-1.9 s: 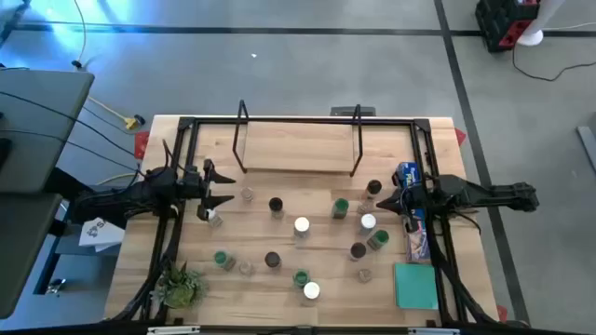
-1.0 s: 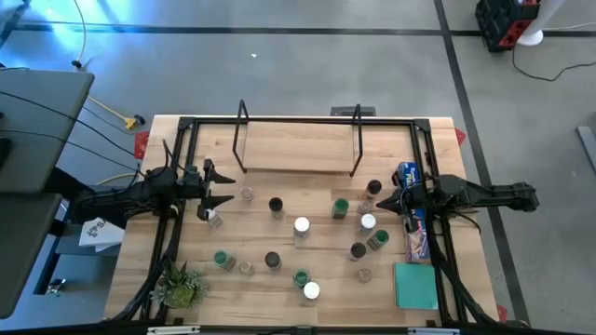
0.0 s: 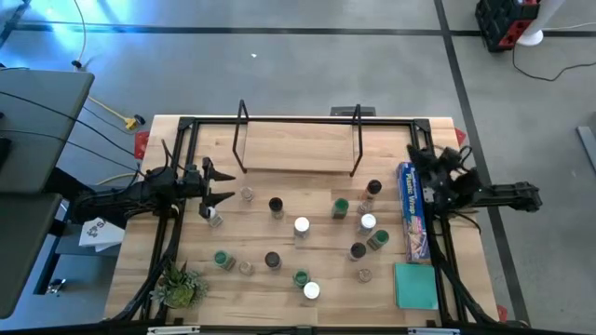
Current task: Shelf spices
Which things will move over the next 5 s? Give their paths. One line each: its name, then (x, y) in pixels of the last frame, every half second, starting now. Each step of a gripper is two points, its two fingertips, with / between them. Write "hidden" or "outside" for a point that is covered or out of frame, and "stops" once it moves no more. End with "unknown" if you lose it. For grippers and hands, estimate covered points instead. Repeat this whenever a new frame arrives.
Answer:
black-capped pink spice bottle: (372, 191) (372, 191) (372, 191) (372, 191) (372, 191) (362, 180) (319, 142) (336, 120) (339, 121) stops
robot's right gripper: (407, 145)/(407, 145) (377, 164)/(377, 164) (384, 188)/(385, 180) (374, 195)/(379, 178) (371, 196)/(375, 185) (368, 182)/(371, 174) (321, 139)/(325, 130) (336, 125)/(341, 118) (336, 126)/(343, 117) (337, 119)/(345, 109) (298, 167)/(296, 152)

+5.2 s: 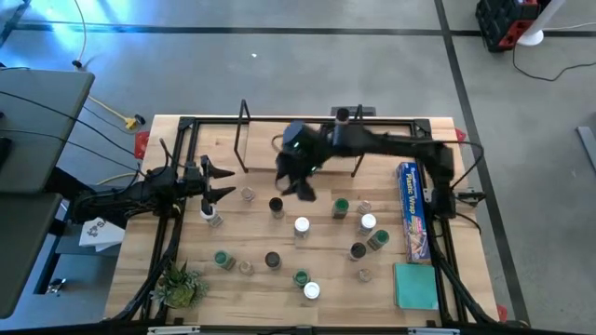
black-capped grey spice bottle: (277, 207) hidden hidden hidden hidden hidden hidden (342, 132) stops
robot's right gripper: (281, 196)/(277, 181) (272, 213)/(268, 196) (273, 215)/(270, 200) (283, 176)/(283, 164) (325, 142)/(329, 133) (334, 135)/(339, 127) (334, 134)/(340, 124) (336, 128)/(343, 118) (333, 134)/(338, 122) (341, 223)/(337, 210) (361, 261)/(359, 242)

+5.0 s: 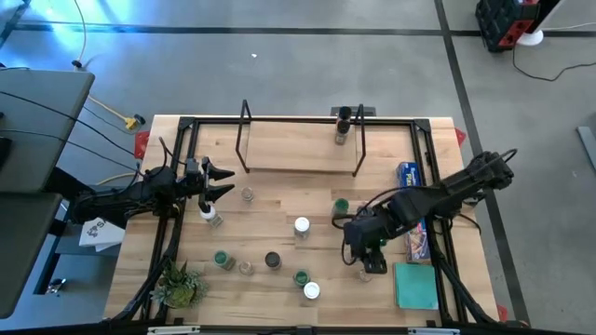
black-capped purple spice bottle: hidden hidden hidden hidden (327, 138) (333, 141) (340, 144) stops
robot's left gripper: (235, 174)/(235, 186) (235, 174)/(235, 186) (235, 174)/(235, 186) (235, 175)/(235, 186) (235, 175)/(235, 186) (235, 174)/(235, 185) (235, 174)/(235, 185) (235, 174)/(235, 186) (228, 162)/(224, 166) (225, 159)/(229, 164) (253, 212)/(253, 223)
robot's right gripper: (361, 261)/(359, 242) (356, 262)/(354, 242) (348, 246)/(348, 234) (330, 157)/(334, 147) (328, 143)/(331, 133) (336, 153)/(338, 143) (339, 149)/(342, 137) (340, 145)/(343, 132) (332, 138)/(336, 124) (361, 151)/(368, 139) (373, 166)/(379, 154)

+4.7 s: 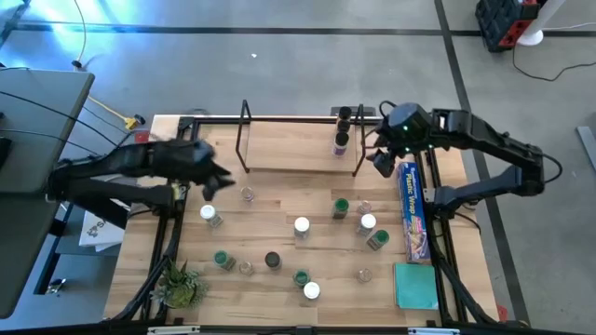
black-capped orange spice bottle: (273, 262) (273, 262) (273, 262) (273, 262) (273, 262) (273, 262) hidden (324, 160) (337, 156) stops
robot's left gripper: (234, 178)/(238, 187) (255, 227)/(250, 239) (261, 250)/(252, 266) (278, 250)/(271, 273) (277, 252)/(273, 271) (269, 244)/(266, 257) (293, 167)/(295, 180) (325, 151)/(328, 162) (335, 146)/(339, 158) (340, 144)/(343, 157) (340, 144)/(343, 158)
robot's right gripper: (367, 159)/(374, 147) (376, 165)/(381, 153) (378, 165)/(384, 152) (379, 166)/(383, 154) (381, 168)/(386, 156) (381, 167)/(386, 155) (381, 163)/(386, 151) (399, 147)/(408, 138) (394, 147)/(403, 138) stops

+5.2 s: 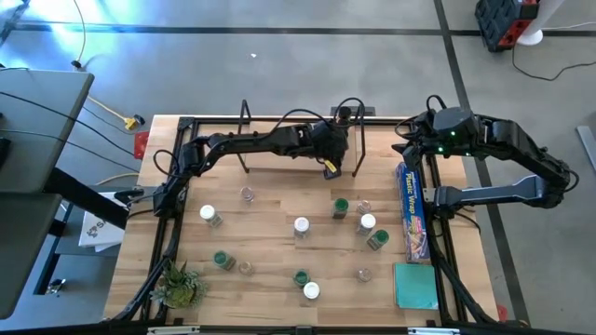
robot's left gripper: (339, 143)/(342, 157) (344, 136)/(347, 151) (329, 155)/(331, 159) (332, 157)/(332, 157) (333, 138)/(333, 138) (331, 137)/(331, 137) (312, 171)/(312, 171) (265, 180)/(265, 180) (209, 227)/(216, 232) (190, 217)/(204, 231) (203, 211)/(215, 222)
robot's right gripper: (392, 147)/(401, 137) (392, 146)/(401, 137) (391, 145)/(400, 135) (391, 145)/(400, 135) (391, 145)/(401, 135) (391, 145)/(400, 135) (386, 147)/(395, 137) (366, 148)/(373, 135) (355, 150)/(361, 136) stops

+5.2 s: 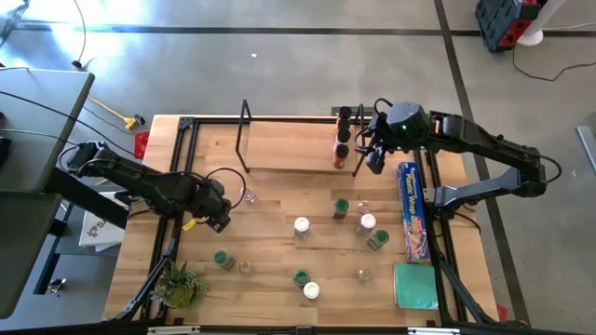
white-capped spice bottle: hidden hidden hidden hidden hidden (317, 132) (320, 132) (328, 128) (328, 129) hidden hidden
robot's left gripper: (207, 207)/(217, 216) (217, 207)/(225, 216) (284, 165)/(290, 175) (305, 130)/(307, 141) (315, 121)/(317, 135) (299, 122)/(303, 135) (306, 131)/(308, 136) (318, 120)/(319, 123) (324, 135)/(325, 137) (328, 136)/(328, 137) (331, 133)/(332, 133)
robot's right gripper: (355, 149)/(361, 136) (355, 150)/(361, 136) (369, 140)/(376, 128) (375, 143)/(382, 133) (375, 143)/(383, 134) stops

